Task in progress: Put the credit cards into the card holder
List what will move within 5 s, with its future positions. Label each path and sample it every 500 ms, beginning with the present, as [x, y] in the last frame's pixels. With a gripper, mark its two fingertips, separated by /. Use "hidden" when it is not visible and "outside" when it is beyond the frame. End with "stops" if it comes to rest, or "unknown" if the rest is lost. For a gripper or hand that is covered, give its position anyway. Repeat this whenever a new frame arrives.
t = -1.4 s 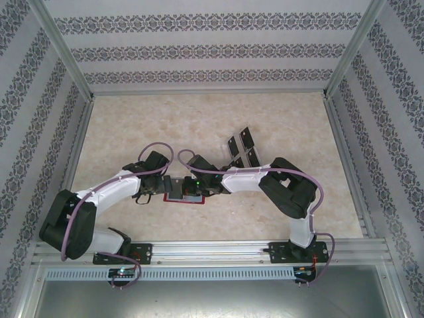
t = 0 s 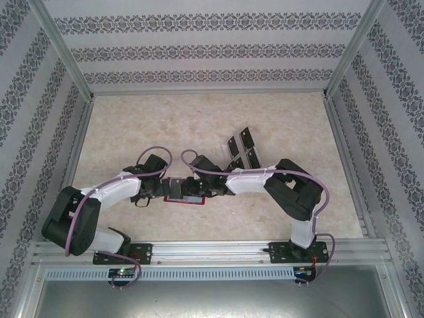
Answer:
robot's right gripper: [182, 191]/[188, 192] [180, 189]/[185, 190] [180, 190]/[185, 191] [179, 191]/[184, 192] [178, 192]/[183, 192] [187, 186]/[194, 186] [198, 192]/[205, 193] [197, 194]/[204, 194] [205, 208]/[211, 208] [207, 204]/[212, 204] [204, 185]/[209, 185]

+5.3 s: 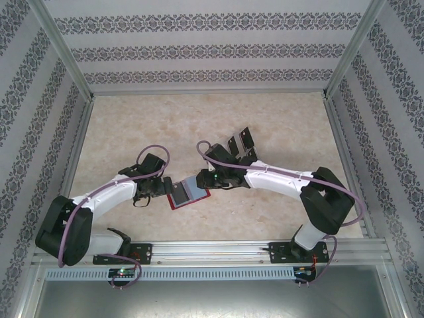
robot's left gripper: [144, 194]/[167, 188] [142, 196]/[165, 190] [141, 201]/[164, 195] [141, 201]/[164, 195] [141, 201]/[164, 196] [141, 201]/[164, 196] [141, 201]/[164, 195] [141, 201]/[164, 195] [141, 201]/[164, 195] [133, 195]/[156, 187] [132, 196]/[155, 188]
robot's right gripper: [199, 183]/[204, 183] [187, 195]/[193, 194] [184, 197]/[190, 197] [185, 197]/[191, 197] [194, 185]/[200, 185] [197, 186]/[203, 185] [196, 187]/[202, 187] [190, 190]/[196, 189] [183, 190]/[189, 190] [174, 194]/[179, 193] [173, 196]/[179, 195]

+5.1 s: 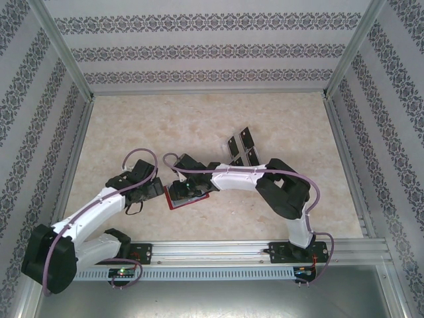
black credit card: [234, 172] [234, 172] [234, 172] [234, 172] [234, 172] [234, 172] [234, 172] [234, 172] [234, 172] [232, 169] [229, 164]
robot's left gripper: [133, 196]/[156, 188] [140, 192]/[163, 184] [150, 191]/[172, 184] [149, 197]/[171, 190] stops
robot's right gripper: [172, 197]/[178, 196] [183, 185]/[189, 185] [224, 163]/[230, 162] [233, 168]/[239, 167] [234, 168]/[240, 167] [233, 169]/[239, 167] [233, 168]/[238, 166] [234, 169]/[239, 168] [236, 168]/[237, 168] [234, 166]/[234, 166] [232, 163]/[233, 163]

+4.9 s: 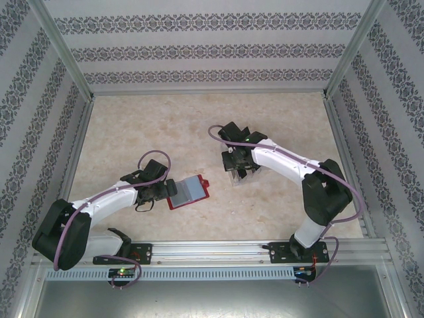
black credit card: [229, 164] [226, 164] [197, 169] [192, 179] [190, 183] [189, 185] [190, 188] [189, 190] [188, 191] [187, 193] [185, 195]
robot's right gripper: [232, 164]/[233, 164] [227, 158]/[227, 158] [201, 166]/[201, 166] [196, 176]/[197, 176] [194, 181]/[195, 181] [193, 183]/[193, 183] [195, 184]/[196, 184] [195, 186]/[195, 186] [194, 190]/[194, 190] [193, 190]/[194, 190] [191, 192]/[191, 192]

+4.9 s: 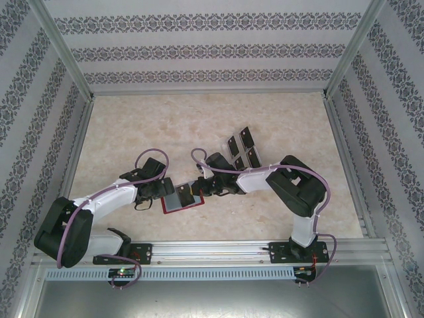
black credit card: [185, 195] [184, 195] [184, 195] [183, 195] [181, 195] [181, 195] [179, 196] [176, 198] [175, 202] [178, 201] [182, 198]
robot's left gripper: [146, 196]/[168, 189] [143, 196]/[165, 188] [141, 209]/[163, 201] [141, 209]/[163, 201] [140, 207]/[162, 198] [134, 212]/[157, 203] stops
robot's right gripper: [191, 192]/[192, 193] [191, 192]/[191, 192] [190, 192]/[191, 192] [189, 193]/[189, 193] [188, 193]/[188, 193] [188, 192]/[188, 192] [185, 193]/[186, 193] [184, 196]/[185, 196] [179, 199]/[183, 200] [182, 200]/[185, 201] [189, 198]/[189, 198]

